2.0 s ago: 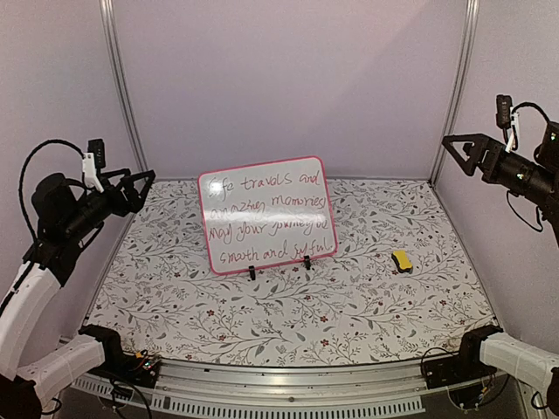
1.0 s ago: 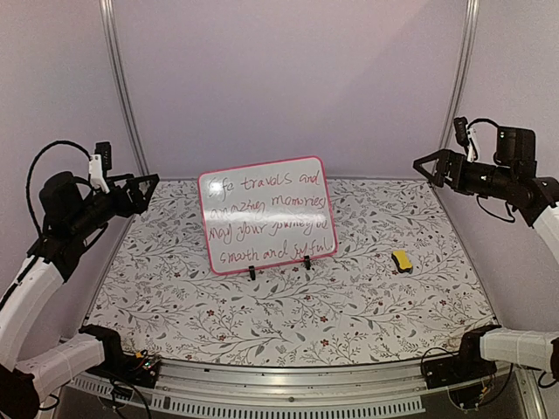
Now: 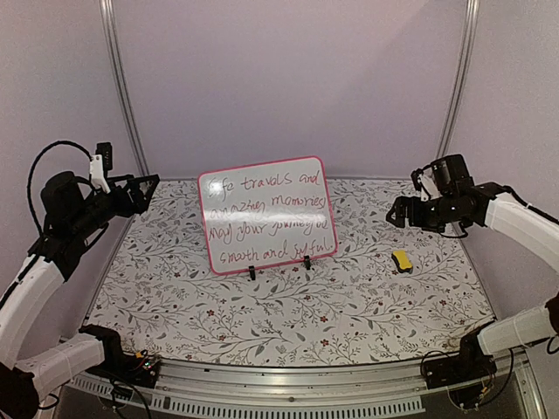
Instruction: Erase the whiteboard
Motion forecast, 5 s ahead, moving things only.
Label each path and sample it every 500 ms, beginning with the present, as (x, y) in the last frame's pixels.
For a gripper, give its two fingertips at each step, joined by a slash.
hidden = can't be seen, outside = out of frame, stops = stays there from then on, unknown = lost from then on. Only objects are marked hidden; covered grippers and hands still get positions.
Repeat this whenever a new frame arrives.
yellow and black eraser: (402, 261) (402, 261) (402, 261) (402, 261) (402, 261) (402, 261) (402, 261) (402, 262) (403, 261) (395, 236) (393, 222)
robot's left gripper: (133, 177)/(157, 178) (133, 178)/(157, 178) (133, 178)/(157, 178) (133, 178)/(158, 178) (133, 178)/(158, 178) (133, 178)/(158, 178) (133, 178)/(158, 178) (133, 178)/(157, 178) (133, 178)/(157, 178) (145, 177)/(168, 177) (174, 209)/(205, 205)
robot's right gripper: (386, 218)/(416, 223) (388, 234)/(417, 238) (389, 249)/(416, 251) (389, 253)/(413, 256) (392, 257)/(413, 259) (393, 258)/(412, 260) (393, 259)/(410, 261) (395, 259)/(408, 261) (396, 259)/(406, 260) (390, 236)/(399, 237) (387, 217)/(396, 218)

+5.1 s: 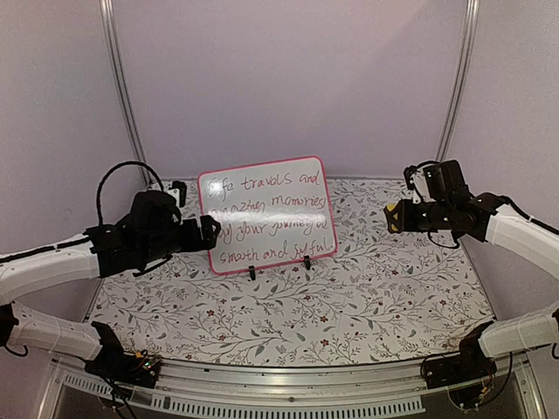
pink-framed whiteboard: (267, 215) (267, 215) (267, 215) (267, 215) (267, 215) (268, 215) (270, 216) (272, 220) (274, 225) (275, 235) (276, 245)
robot's left gripper: (185, 229)/(218, 225) (216, 267)/(251, 264) (231, 277)/(260, 274) (242, 273)/(259, 271) (244, 274)/(255, 273) (248, 272)/(254, 271) (249, 270)/(252, 270) (251, 273)/(254, 272) (256, 287)/(259, 286) (261, 300)/(265, 299) (261, 321)/(274, 317)

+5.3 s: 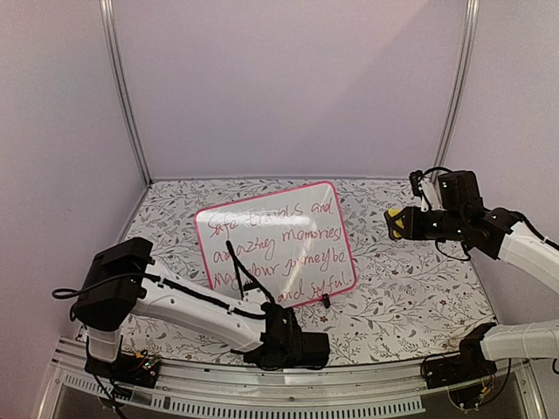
yellow and black eraser: (394, 224) (393, 219) (392, 218) (391, 217) (385, 202) (379, 189) (361, 192) (336, 197) (313, 202) (294, 207) (274, 212)
robot's left gripper: (244, 324)/(281, 314) (217, 280)/(263, 268) (146, 160)/(173, 140) (170, 176)/(193, 163) (184, 184)/(202, 174) (185, 186)/(199, 175) (187, 186)/(200, 176) (187, 185)/(200, 176) (189, 186)/(202, 176) (205, 202)/(221, 197) (203, 211)/(215, 207)
robot's right gripper: (389, 222)/(397, 223) (387, 216)/(395, 217) (384, 214)/(392, 214) (386, 216)/(394, 216) (383, 202)/(391, 203) (373, 187)/(381, 188) (354, 192)/(363, 192) (328, 200)/(337, 198) (306, 206)/(316, 203) (288, 206)/(298, 202) (263, 212)/(274, 207)

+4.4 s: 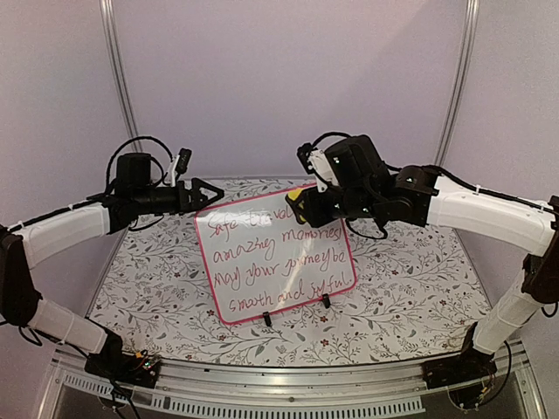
yellow and black eraser: (298, 206) (278, 211) (259, 216) (250, 217) (241, 220) (238, 222) (232, 222) (228, 227) (225, 235) (223, 240) (223, 242)
robot's left gripper: (206, 198)/(221, 193) (203, 207)/(216, 204) (204, 212)/(210, 210) (203, 216)/(208, 214) (199, 213)/(206, 211) (197, 212)/(205, 210) (198, 211)/(201, 211) (199, 218)/(200, 217) (197, 218)/(200, 217) (202, 225)/(205, 224) (207, 229)/(208, 229)
robot's right gripper: (293, 208)/(303, 204) (265, 211)/(276, 207) (254, 218)/(265, 213) (244, 220)/(255, 214) (234, 228)/(245, 222) (233, 225)/(244, 219) (226, 219)/(237, 214) (224, 232)/(235, 227) (222, 237)/(233, 232) (218, 242)/(229, 237) (218, 243)/(229, 237)

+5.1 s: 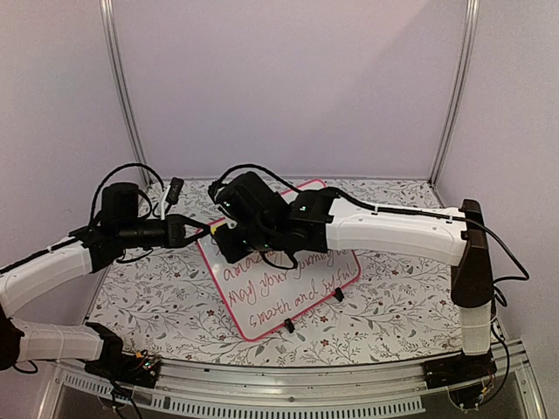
yellow and black eraser: (223, 242) (222, 244) (226, 268) (222, 262) (225, 263) (236, 269) (234, 252) (239, 249) (245, 260) (245, 269) (233, 270)
robot's right gripper: (217, 243)/(229, 237) (217, 245)/(228, 239) (222, 265)/(233, 259) (225, 269)/(236, 263) (214, 253)/(225, 247) (235, 267)/(246, 261) (231, 247)/(243, 241) (232, 242)/(243, 237) (242, 259)/(254, 253) (242, 273)/(253, 267) (226, 266)/(237, 259)

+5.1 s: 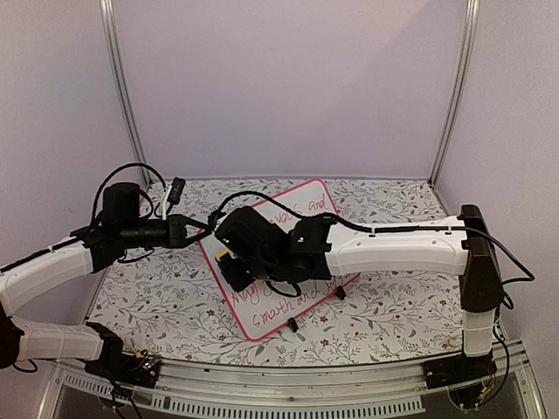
yellow and black eraser: (227, 268) (243, 279) (227, 256) (229, 249) (233, 243) (237, 238) (240, 231) (244, 227) (249, 244) (244, 242) (238, 239)
robot's right gripper: (225, 265)/(236, 258) (242, 277)/(253, 270) (224, 250)/(235, 244) (233, 269)/(244, 262) (229, 259)/(240, 252) (237, 236)/(248, 230) (255, 246)/(266, 241) (242, 220)/(253, 214) (247, 246)/(258, 239) (237, 234)/(248, 228) (239, 229)/(250, 224)

